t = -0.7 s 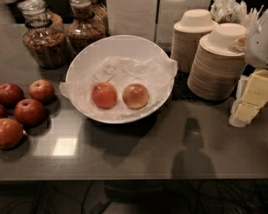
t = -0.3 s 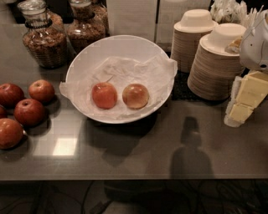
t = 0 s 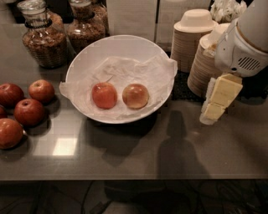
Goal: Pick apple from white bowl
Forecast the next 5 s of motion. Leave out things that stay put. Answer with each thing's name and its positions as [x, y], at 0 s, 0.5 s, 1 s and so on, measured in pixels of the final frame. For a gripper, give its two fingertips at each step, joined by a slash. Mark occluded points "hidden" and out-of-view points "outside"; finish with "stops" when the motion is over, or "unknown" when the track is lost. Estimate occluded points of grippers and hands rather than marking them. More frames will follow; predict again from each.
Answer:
robot gripper: [206, 122]/[204, 53] [172, 115]/[170, 51] [160, 112]/[159, 50] [157, 106]/[155, 44] [142, 81]/[139, 23] [142, 86]/[140, 30] [140, 90]/[139, 43] [139, 95]/[138, 57] [140, 105]/[138, 66] [140, 111]/[137, 72] [137, 110]/[135, 77]

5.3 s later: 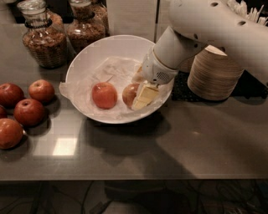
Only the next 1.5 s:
red-yellow apple: [136, 96] [136, 95] [136, 93] [134, 78]
robot gripper: [135, 109]/[133, 81] [134, 106]/[132, 82] [134, 104]/[132, 80] [135, 91]/[129, 64]

